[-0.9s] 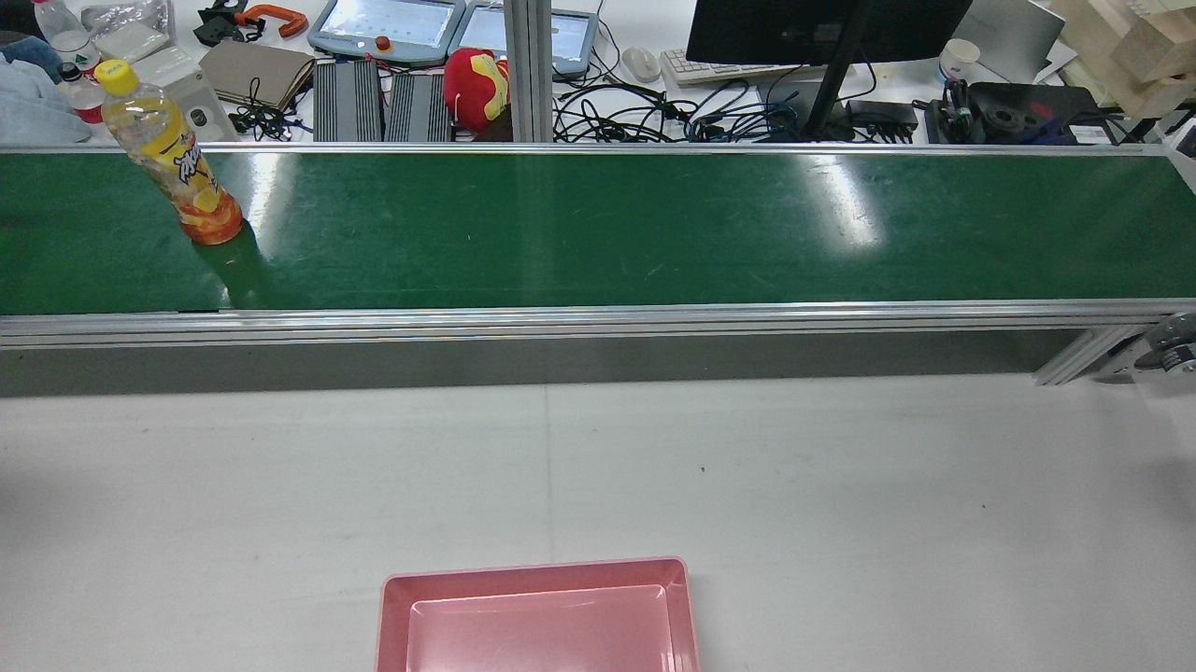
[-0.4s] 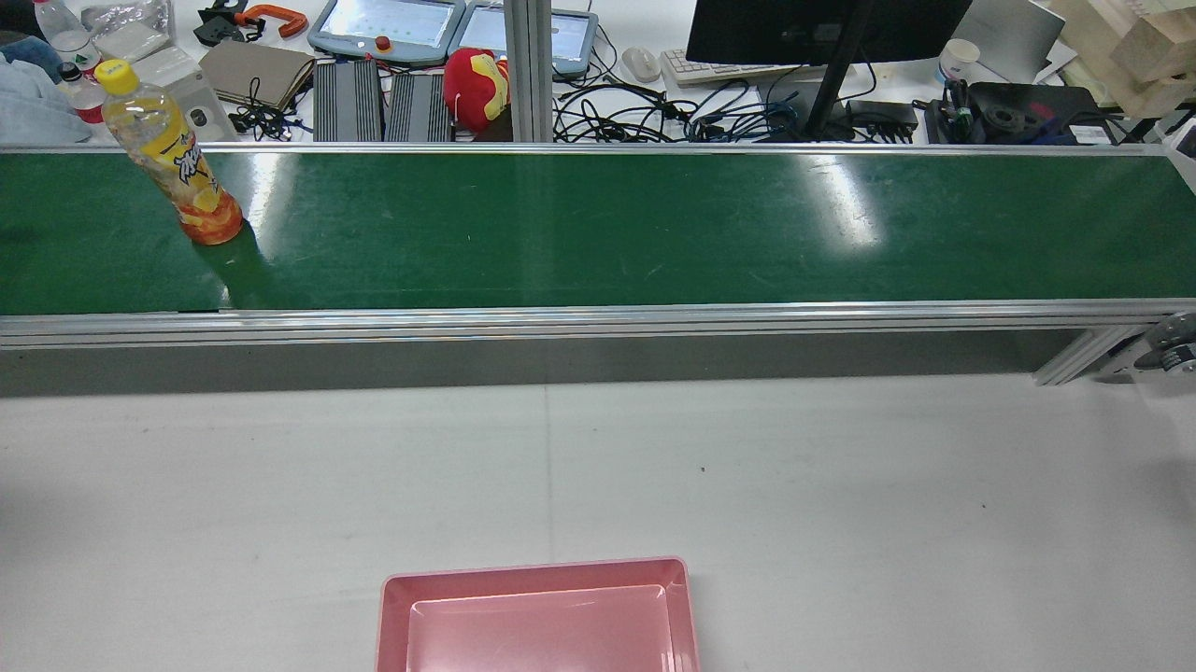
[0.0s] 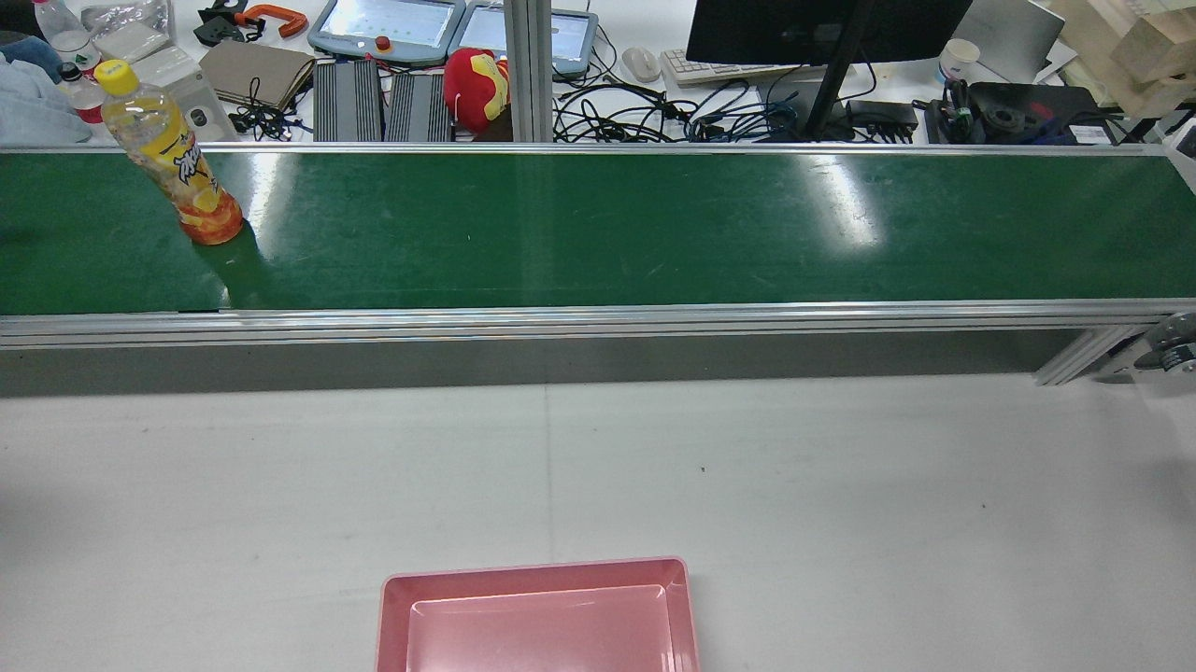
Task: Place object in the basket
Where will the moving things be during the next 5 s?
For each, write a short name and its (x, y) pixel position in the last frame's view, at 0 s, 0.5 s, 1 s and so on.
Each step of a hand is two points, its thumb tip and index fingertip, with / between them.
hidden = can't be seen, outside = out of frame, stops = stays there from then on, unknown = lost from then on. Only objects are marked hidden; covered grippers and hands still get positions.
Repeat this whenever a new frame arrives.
yellow-capped plastic drink bottle: (170, 157) (170, 157) (170, 157) (170, 157) (170, 157) (170, 157) (170, 157) (174, 154) (190, 164) (209, 169) (270, 258)
five-fingered robot hand: outside (0, 185)/(0, 65) (2, 176)/(26, 53) (60, 174)/(69, 59) (129, 189)/(129, 68) (159, 179)/(155, 61) (175, 183)/(173, 67) (202, 173)/(195, 65) (232, 174)/(231, 111) (255, 175)/(257, 140) (317, 268)/(324, 227)

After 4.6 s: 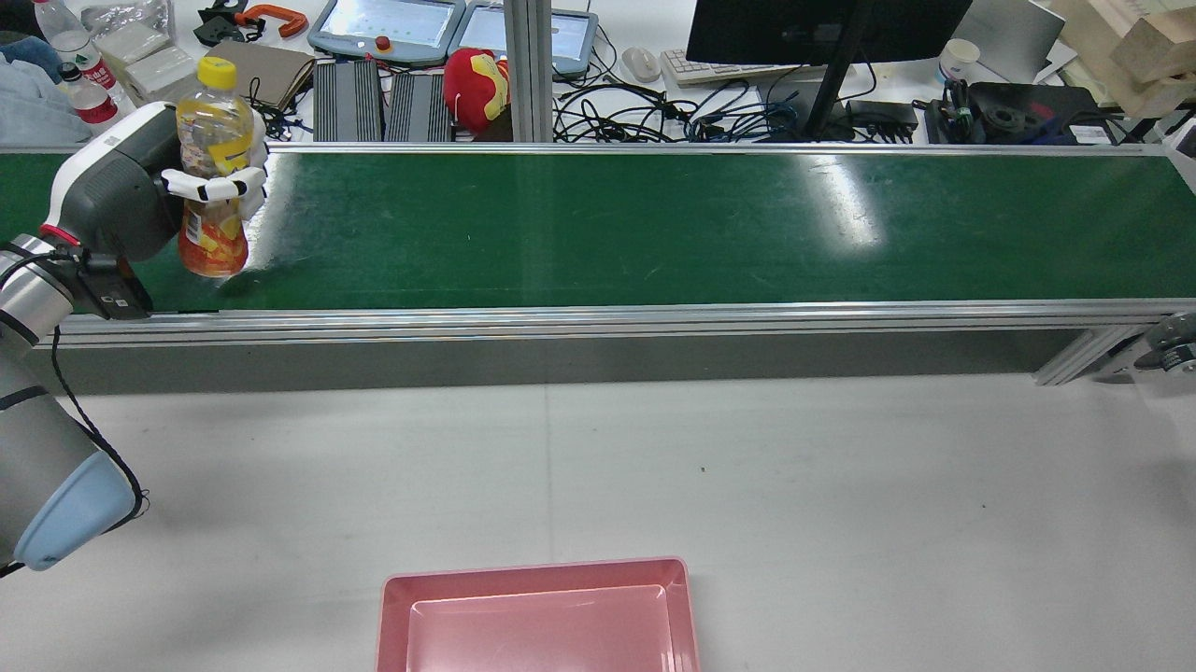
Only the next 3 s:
yellow-capped plastic drink bottle: (215, 170) (292, 293) (369, 417) (447, 540) (494, 630) (499, 651) (499, 650)
five-fingered robot hand: (262, 175)/(263, 146) (340, 306)/(349, 260) (419, 437)/(434, 375) (497, 568)/(519, 489) (500, 670)/(556, 598) (519, 670)/(563, 612) (508, 670)/(570, 590)

